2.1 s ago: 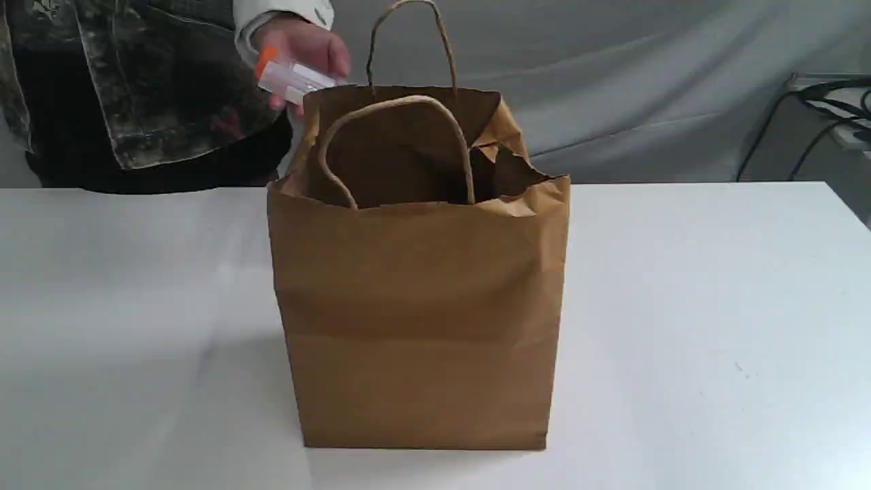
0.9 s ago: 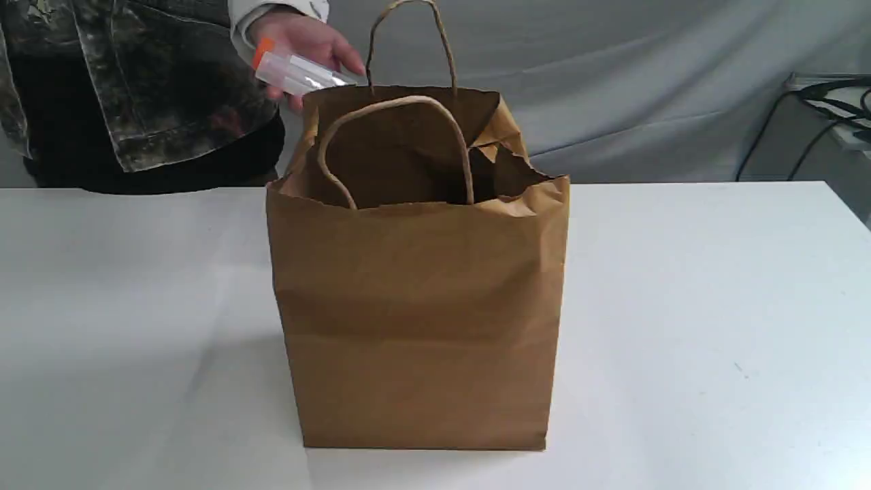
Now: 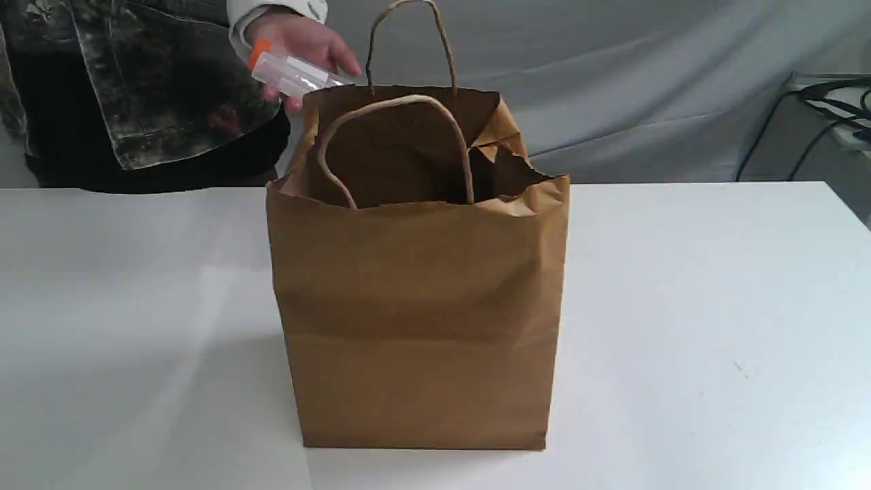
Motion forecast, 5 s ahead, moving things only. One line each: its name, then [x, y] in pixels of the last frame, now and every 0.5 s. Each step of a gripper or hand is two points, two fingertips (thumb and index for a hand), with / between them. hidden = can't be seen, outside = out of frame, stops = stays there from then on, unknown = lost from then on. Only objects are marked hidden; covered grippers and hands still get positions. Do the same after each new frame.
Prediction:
brown paper bag: [419, 272] [419, 272] [419, 272] [419, 272] [419, 272] [419, 272] [419, 272] [412, 272] [407, 267] [445, 259] [445, 259]
clear tube with orange caps: [299, 78] [297, 75] [304, 71] [312, 67] [321, 65] stops
left gripper: outside outside outside outside outside [317, 30]/[299, 48] [373, 93]/[346, 105] [346, 124]/[321, 132] [352, 127]/[329, 139] [346, 129]/[324, 137] [346, 129]/[324, 137]
hand on the right: [359, 73]/[327, 98] [357, 71]/[324, 97] [361, 67]/[332, 93] [365, 63]/[340, 88] [374, 61]/[347, 87] stops

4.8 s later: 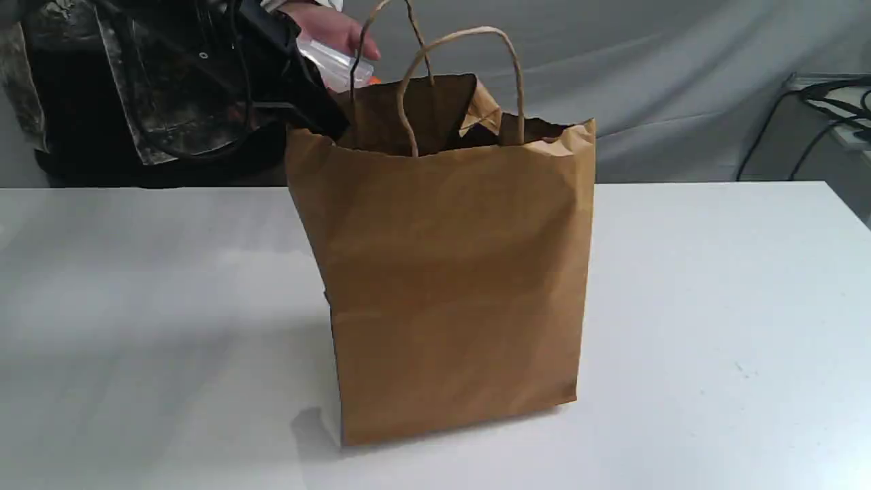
brown paper bag: [445, 259] [445, 259] [445, 259] [445, 259] [445, 259] [445, 259] [445, 259] [444, 263] [444, 245] [475, 212] [491, 217]
clear tube with orange caps: [328, 63] [324, 64] [325, 64] [327, 63] [330, 62] [329, 62] [327, 62] [325, 63] [323, 59] [338, 41] [351, 16]
left gripper: [346, 129]/[324, 137] [346, 129]/[324, 137] [346, 129]/[324, 137] [346, 129]/[324, 137] [346, 129]/[324, 137] [346, 128]/[324, 137] [347, 127]/[325, 136] [350, 128]/[329, 137] [328, 84]/[314, 128] [341, 76]/[316, 142] [348, 121]/[327, 177]
right gripper: outside outside outside [603, 30]/[615, 11] [571, 50]/[587, 26] [530, 72]/[552, 46] [498, 88]/[523, 62] [487, 133]/[498, 122] [479, 64]/[490, 52] [487, 0]/[498, 0] [495, 0]/[504, 0]
hand on the right: [378, 57]/[351, 82] [374, 57]/[348, 83] [376, 57]/[348, 83] [378, 56]/[350, 82] [379, 55]/[353, 81] [378, 54]/[352, 81] [376, 54]/[350, 82] [376, 54]/[350, 82] [374, 53]/[347, 76] [369, 34]/[347, 60] [383, 23]/[368, 49]

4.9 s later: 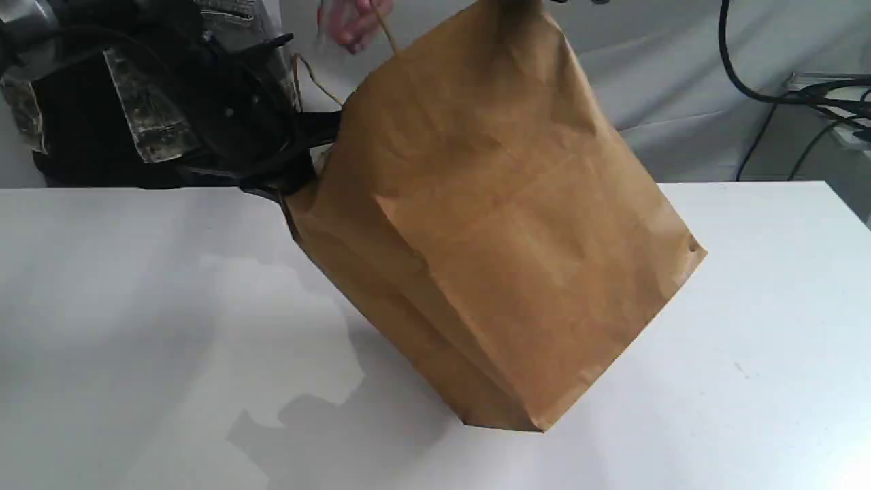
brown paper bag: [491, 218] [491, 214] [454, 192] [416, 169] [397, 177] [391, 203] [384, 230] [390, 263] [399, 297] [400, 313] [420, 318]
left gripper: [348, 121]/[327, 177] [348, 122]/[327, 177] [329, 98]/[310, 134] [310, 73]/[294, 92] [300, 65]/[285, 78] [295, 69]/[280, 83] [291, 73]/[276, 88] [295, 95]/[276, 108] [302, 121]/[278, 133] [294, 96]/[247, 105] outside
right gripper: [495, 0]/[504, 0] [495, 0]/[504, 0] [495, 41]/[498, 34] [495, 82]/[492, 68] [489, 100]/[487, 83] [478, 104]/[482, 86] [468, 108]/[477, 88] [451, 128]/[469, 107] [432, 152]/[461, 130] [412, 166]/[456, 144] [431, 154]/[511, 116]
hand on the left: outside outside outside outside outside outside outside outside outside [120, 65]/[110, 93] [147, 88]/[132, 103]
hand on the right: [386, 11]/[357, 49] [372, 73]/[415, 49] outside outside outside outside outside outside outside [401, 86]/[406, 103] [408, 83]/[415, 98]

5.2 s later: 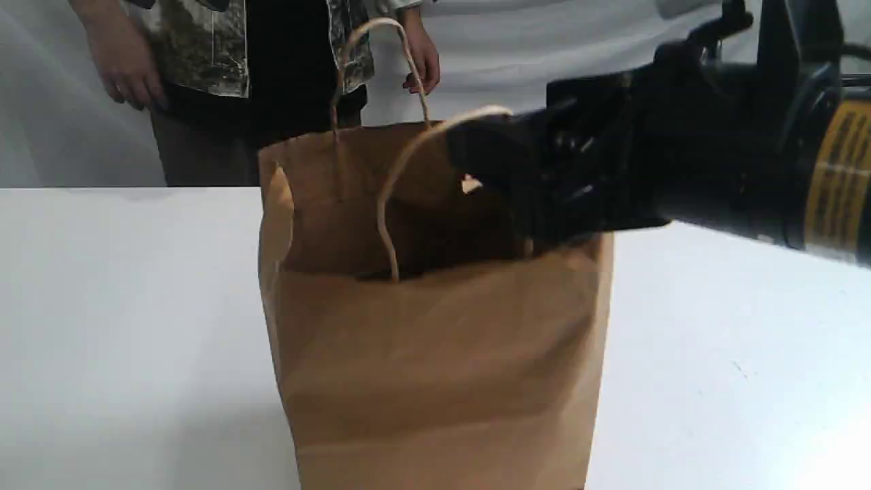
right gripper: [449, 144]/[548, 95] [441, 271]/[523, 208] [475, 280]/[557, 195] [542, 320]/[625, 212] [761, 406]/[818, 225] outside outside outside outside outside outside
hand on the left: [165, 103]/[147, 110] [159, 102]/[162, 122] [165, 105]/[167, 128] [167, 110]/[167, 131] [151, 87]/[145, 106] [101, 45]/[93, 66] [110, 52]/[96, 81] [120, 56]/[104, 84] [130, 56]/[112, 84] [137, 54]/[118, 86] [142, 59]/[131, 86]
hand on the right: [412, 82]/[422, 94] [376, 91]/[374, 109] [386, 88]/[386, 103] [385, 87]/[385, 103] [367, 106]/[369, 123] [315, 134]/[321, 149] [305, 142]/[310, 158] outside outside outside [357, 135]/[362, 147]

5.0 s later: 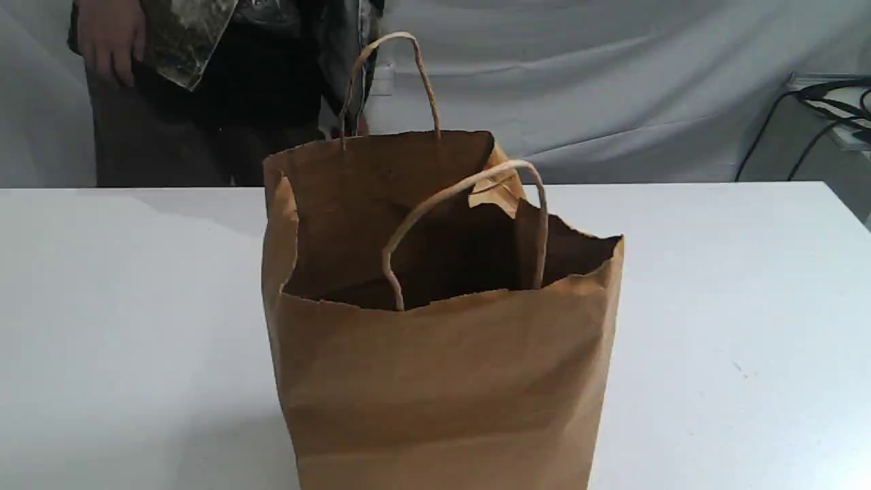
hand on the left: [142, 59]/[131, 86] [112, 80]/[113, 110] [63, 139]/[73, 162] [33, 160]/[41, 177] [17, 158]/[0, 176] [37, 174]/[2, 200] [24, 168]/[16, 190] [19, 169]/[22, 185] [17, 174]/[25, 184] [15, 177]/[26, 181] [4, 166]/[14, 174]
hand on the right: [357, 135]/[362, 147] [460, 101]/[470, 117] [315, 117]/[318, 137] [302, 132]/[312, 141] [297, 130]/[308, 143] [302, 100]/[308, 116] [301, 102]/[305, 117] [300, 106]/[304, 122] [299, 110]/[302, 126] [298, 113]/[301, 129] [299, 122]/[303, 137]

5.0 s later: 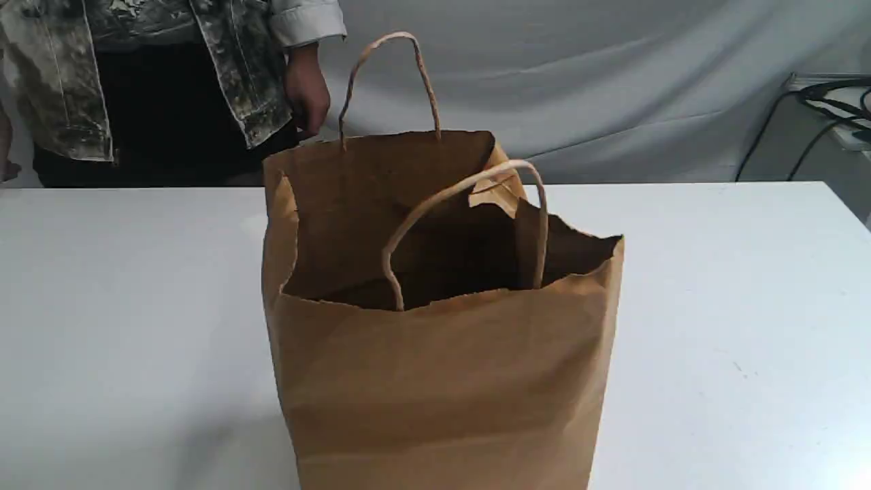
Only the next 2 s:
hand on the left: [4, 166]/[14, 174] [12, 174]/[20, 184] [30, 169]/[8, 195] [40, 165]/[4, 199] [41, 164]/[5, 196]

